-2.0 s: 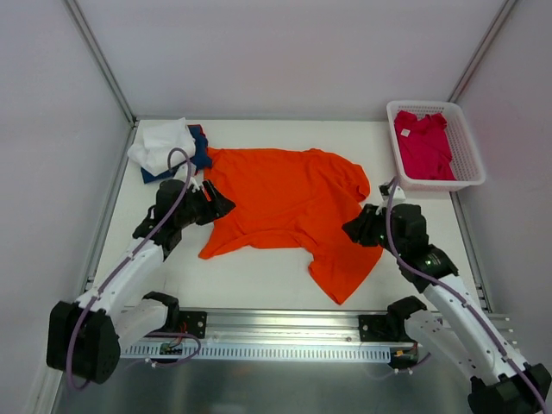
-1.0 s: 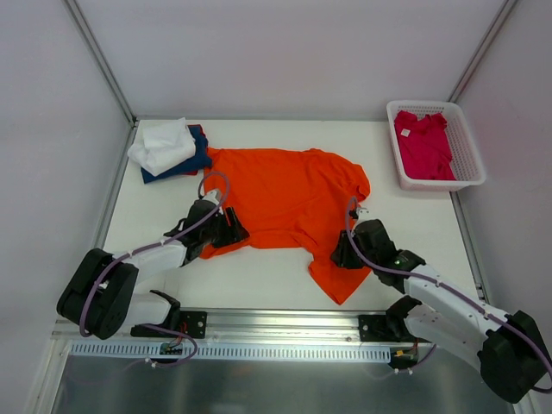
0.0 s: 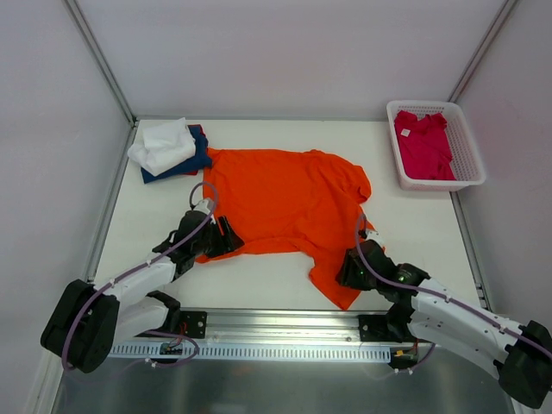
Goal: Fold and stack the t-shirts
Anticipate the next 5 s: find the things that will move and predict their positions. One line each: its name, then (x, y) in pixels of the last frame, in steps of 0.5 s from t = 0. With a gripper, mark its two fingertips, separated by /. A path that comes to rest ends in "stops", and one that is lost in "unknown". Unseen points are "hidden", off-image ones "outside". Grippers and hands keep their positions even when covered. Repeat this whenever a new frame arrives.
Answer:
orange t-shirt: (294, 215) (294, 215) (294, 215) (294, 215) (293, 218) (296, 230) stops
robot's left gripper: (229, 246)/(242, 242) (223, 246)/(237, 242) (222, 242)/(237, 238) (221, 242)/(236, 237) (221, 239)/(236, 235) (220, 239)/(236, 235) (221, 229)/(238, 224) (214, 192)/(233, 187) (215, 190)/(232, 184) (219, 198)/(235, 193) (220, 202)/(236, 197)
robot's right gripper: (337, 277)/(348, 279) (356, 271)/(369, 274) (345, 272)/(358, 273) (329, 282)/(342, 280) (320, 290)/(333, 288) (339, 313)/(352, 311) (314, 281)/(331, 277) (326, 223)/(344, 221) (343, 195)/(358, 197) (358, 184)/(370, 188) (369, 178)/(379, 181)

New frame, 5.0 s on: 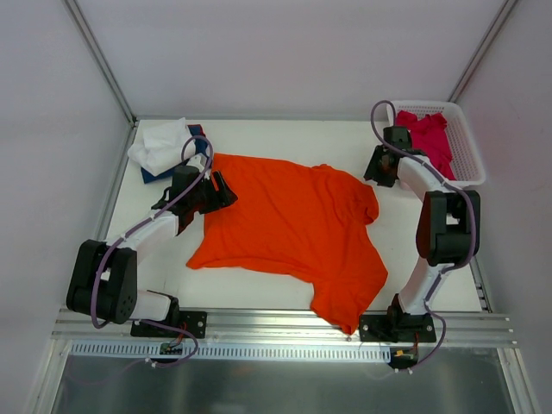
robot's left gripper: (220, 202)/(236, 196) (220, 202)/(236, 197) (220, 202)/(236, 197) (221, 202)/(237, 197) (221, 201)/(237, 196) (221, 200)/(237, 195) (221, 199)/(237, 194) (221, 199)/(237, 195) (223, 206)/(239, 201) (228, 192)/(248, 192) (222, 213)/(243, 215)
robot's right gripper: (368, 179)/(378, 183) (373, 180)/(381, 183) (368, 183)/(375, 186) (366, 182)/(372, 184) (368, 191)/(373, 194) (377, 192)/(377, 192) (381, 165)/(381, 165) (382, 152)/(388, 154) (343, 169)/(351, 169) (309, 215)/(316, 214) (319, 207)/(326, 206)

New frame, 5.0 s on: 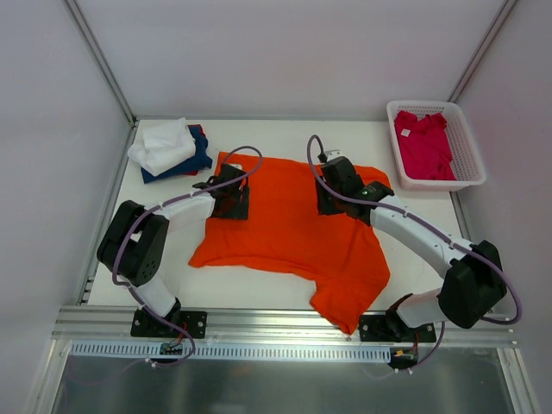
orange t-shirt: (301, 228) (303, 230) (304, 232) (304, 238) (301, 241) stops
robot's left gripper: (222, 214)/(243, 216) (224, 225)/(244, 227) (232, 240)/(254, 243) (234, 260)/(256, 261) (235, 248)/(261, 250) (208, 209)/(234, 202) (202, 201)/(224, 192) (194, 199)/(215, 191) (203, 190)/(211, 188) stops
robot's right gripper: (319, 206)/(326, 205) (322, 204)/(329, 202) (324, 203)/(333, 202) (326, 205)/(335, 204) (327, 207)/(335, 206) (325, 206)/(334, 205) (327, 205)/(335, 204) (327, 205)/(335, 204) (327, 204)/(336, 203) (328, 205)/(337, 204) (334, 192)/(344, 191)

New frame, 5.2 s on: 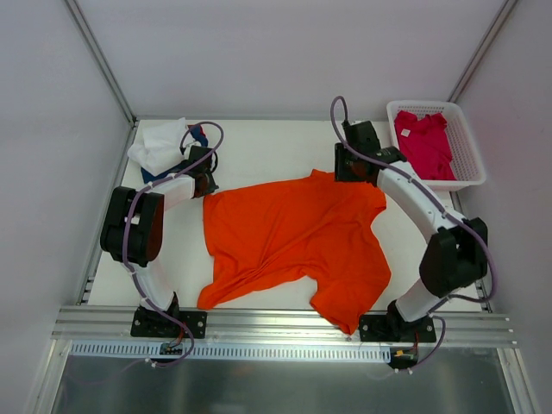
robot's right gripper: (337, 177)/(346, 177) (341, 168)/(349, 169) (354, 163)/(362, 165) (363, 163)/(372, 166) (355, 171)/(364, 174) (352, 171)/(360, 174) (348, 175)/(354, 178) (346, 157)/(354, 159) (337, 164)/(349, 166) (335, 176)/(340, 177) (337, 179)/(337, 179)

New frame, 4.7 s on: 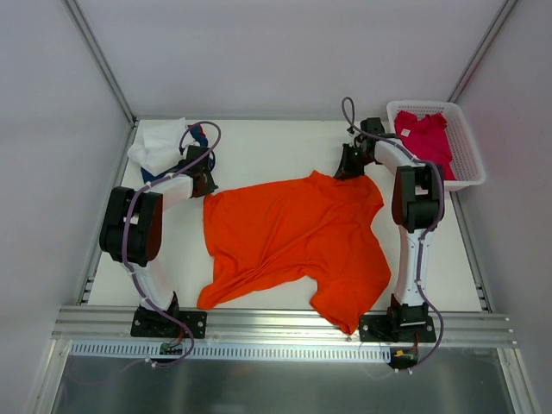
orange t-shirt: (300, 242) (301, 241) (298, 228) (294, 216) (292, 206) (293, 214) (293, 222) (294, 228) (293, 229) stops
robot's left gripper: (208, 190)/(209, 190) (208, 184)/(209, 184) (205, 160)/(206, 160) (187, 131)/(188, 131) (187, 140)/(187, 139) (185, 162)/(186, 162) (187, 171)/(188, 170) (192, 179)/(192, 178) (193, 189)/(193, 189) (193, 197)/(199, 194) (191, 183)/(205, 178)
robot's right gripper: (336, 179)/(336, 179) (341, 174)/(341, 174) (354, 156)/(354, 156) (357, 145)/(357, 145) (355, 146)/(355, 146) (350, 172)/(350, 172) (345, 190)/(345, 190) (341, 200)/(341, 200) (340, 214)/(340, 214) (342, 220)/(342, 220) (343, 220)/(348, 220)

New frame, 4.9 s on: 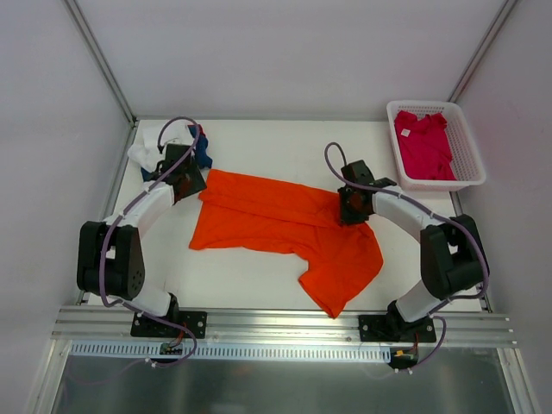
orange t-shirt: (296, 232) (296, 232) (296, 232) (296, 232) (296, 232) (290, 232) (276, 228) stops
robot's left gripper: (187, 191)/(201, 186) (213, 185)/(227, 182) (228, 185)/(241, 181) (230, 186)/(243, 182) (214, 184)/(227, 179) (204, 186)/(217, 183) (187, 187)/(199, 181) (191, 182)/(203, 176) (198, 183)/(210, 177) stops
robot's right gripper: (342, 223)/(347, 223) (346, 206)/(352, 206) (342, 228)/(348, 227) (345, 217)/(351, 217) (348, 211)/(355, 211) (348, 210)/(355, 210) (350, 210)/(358, 210) (344, 237)/(351, 237) (349, 218)/(356, 218) (344, 215)/(351, 215) (349, 220)/(349, 220)

